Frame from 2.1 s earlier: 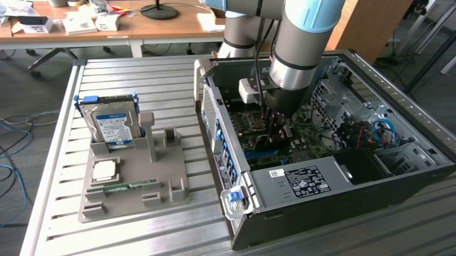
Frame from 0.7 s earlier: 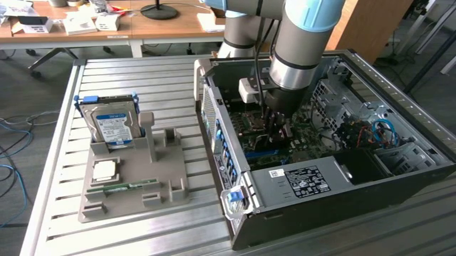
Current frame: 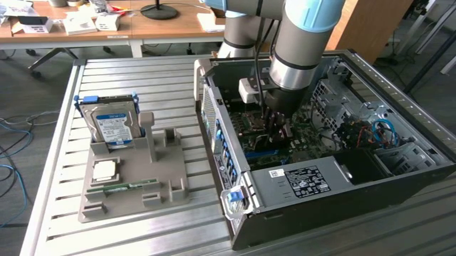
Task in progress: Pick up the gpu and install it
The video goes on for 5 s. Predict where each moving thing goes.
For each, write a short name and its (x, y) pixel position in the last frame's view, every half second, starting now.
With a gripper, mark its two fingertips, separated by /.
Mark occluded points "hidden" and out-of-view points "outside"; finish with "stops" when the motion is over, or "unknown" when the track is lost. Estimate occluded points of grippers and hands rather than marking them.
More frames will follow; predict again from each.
black robot gripper: (275, 141)/(274, 137) (275, 141)/(274, 137) (275, 142)/(274, 137) (275, 142)/(274, 137) (275, 142)/(274, 137) (275, 143)/(273, 136) (276, 144)/(273, 134) (276, 144)/(273, 134) (277, 141)/(274, 130) (278, 137)/(274, 126) (279, 133)/(275, 122)

